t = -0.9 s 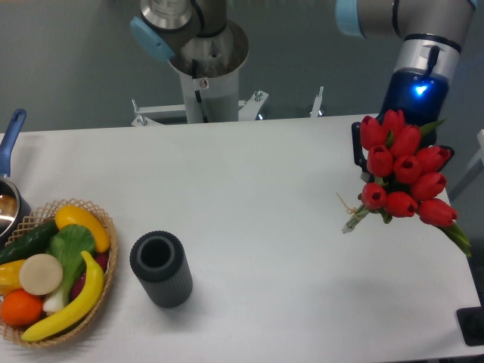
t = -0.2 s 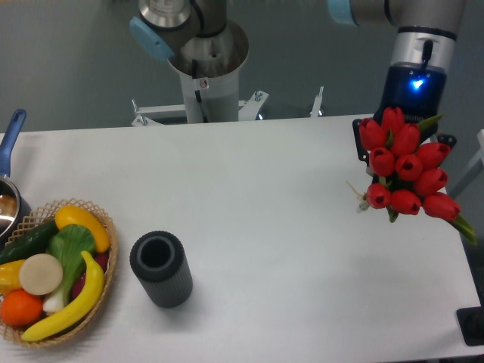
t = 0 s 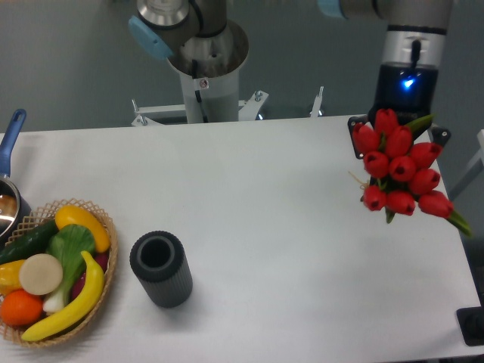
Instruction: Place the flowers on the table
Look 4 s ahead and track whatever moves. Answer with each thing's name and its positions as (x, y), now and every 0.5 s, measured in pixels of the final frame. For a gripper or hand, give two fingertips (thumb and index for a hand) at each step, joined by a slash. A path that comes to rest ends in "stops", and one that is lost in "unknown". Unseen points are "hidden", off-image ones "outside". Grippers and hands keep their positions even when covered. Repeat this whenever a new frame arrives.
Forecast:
bouquet of red tulips: (399, 168) (365, 201) (334, 237) (314, 258) (305, 271) (302, 275) stops
dark grey ribbed vase: (161, 268) (161, 268) (161, 268) (161, 268) (164, 242) (166, 232) stops
human hand: outside outside outside (188, 297)/(150, 306) (187, 275)/(155, 277) (137, 335)/(130, 323) outside outside outside
gripper: (405, 186)/(376, 182) (381, 201)/(355, 198) (352, 232)/(330, 227) (329, 255)/(311, 248) (318, 266)/(301, 257) (327, 272)/(292, 255) (346, 254)/(306, 236) (392, 210)/(343, 194) (415, 137)/(372, 114)

